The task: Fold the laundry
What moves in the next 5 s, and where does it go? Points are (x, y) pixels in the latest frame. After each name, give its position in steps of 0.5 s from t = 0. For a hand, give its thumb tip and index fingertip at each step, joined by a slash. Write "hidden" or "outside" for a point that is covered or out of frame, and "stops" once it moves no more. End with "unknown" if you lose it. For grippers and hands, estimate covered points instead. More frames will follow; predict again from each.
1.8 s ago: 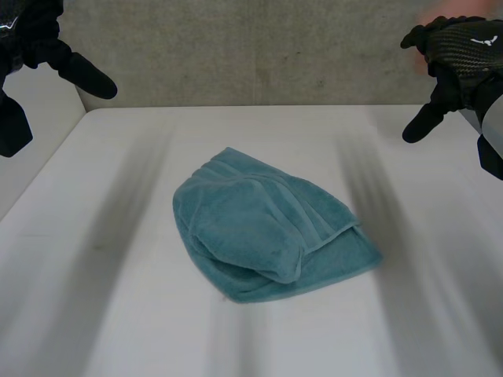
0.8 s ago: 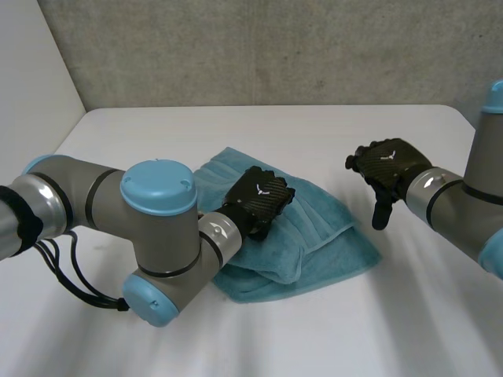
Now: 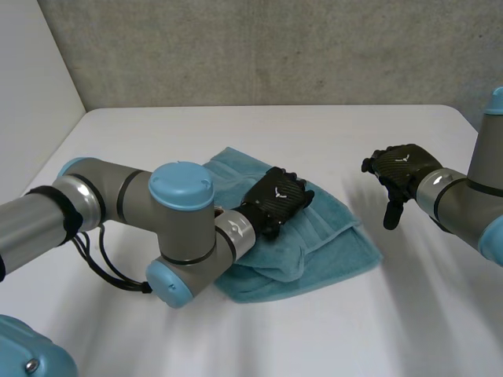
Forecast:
teal towel: (267, 228) (266, 227) (251, 224) (234, 216) (207, 163) (207, 137) (251, 214) stops
left robot hand: (271, 236)/(310, 196) (277, 210)/(302, 179) (186, 180)/(202, 148) (113, 148)/(119, 119) (82, 104)/(79, 82) (93, 141)/(86, 102) (128, 286)/(130, 212) (137, 291)/(158, 229) (146, 296)/(187, 246) (152, 301)/(202, 262) (152, 290)/(192, 260)
right robot hand: (389, 226)/(364, 168) (386, 232)/(361, 175) (326, 238)/(302, 179) (275, 222)/(256, 175) (274, 156)/(259, 126) (311, 145)/(292, 112) (319, 239)/(296, 205) (319, 242)/(297, 208) (319, 245)/(297, 210) (319, 247)/(297, 213) (322, 241)/(300, 207)

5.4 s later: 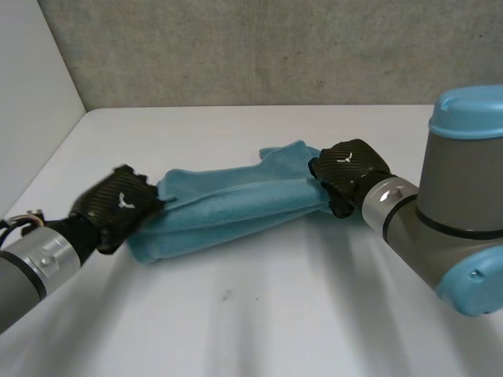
teal towel: (242, 202) (248, 213) (220, 23) (252, 174) (233, 196) (212, 169) (211, 164) (255, 230) (259, 66) (244, 125) (244, 180)
left robot hand: (137, 229)/(163, 206) (138, 229)/(152, 203) (68, 17)/(67, 10) (103, 173)/(108, 147) (88, 158)/(94, 132) (78, 96)/(84, 69) (81, 86)/(87, 59) (110, 220)/(117, 200) outside (89, 138)/(92, 116) (85, 181)/(87, 162)
right robot hand: (336, 210)/(314, 173) (330, 209)/(307, 184) (333, 69)/(314, 32) (352, 194)/(333, 132) (383, 238)/(366, 173) (361, 233)/(352, 188) (353, 224)/(344, 194) (411, 231)/(378, 200) outside (385, 168)/(372, 136) (396, 223)/(392, 189)

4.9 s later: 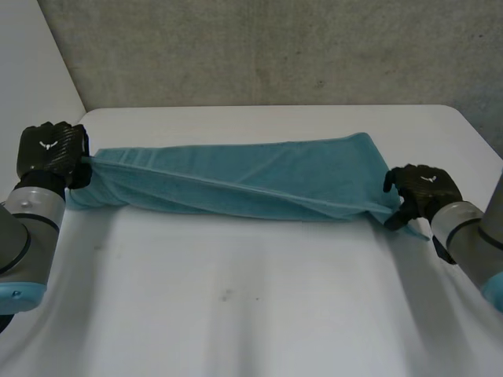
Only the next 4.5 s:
teal towel: (244, 179) (247, 183) (249, 166) (258, 101) (252, 80) (253, 165) (252, 192) stops
left robot hand: (86, 177)/(87, 157) (81, 200)/(84, 179) (52, 176)/(56, 156) (58, 49)/(60, 28) (80, 99)/(83, 76) (101, 206)/(111, 176) (95, 234)/(117, 175) (107, 212)/(145, 163) (107, 224)/(145, 187) (100, 228)/(136, 191)
right robot hand: (390, 225)/(387, 188) (421, 214)/(414, 192) (467, 165)/(451, 142) (481, 43)/(471, 26) (451, 94)/(442, 68) (423, 196)/(410, 165) (418, 222)/(403, 189) (417, 228)/(401, 194) (417, 231)/(399, 196) (415, 232)/(398, 197)

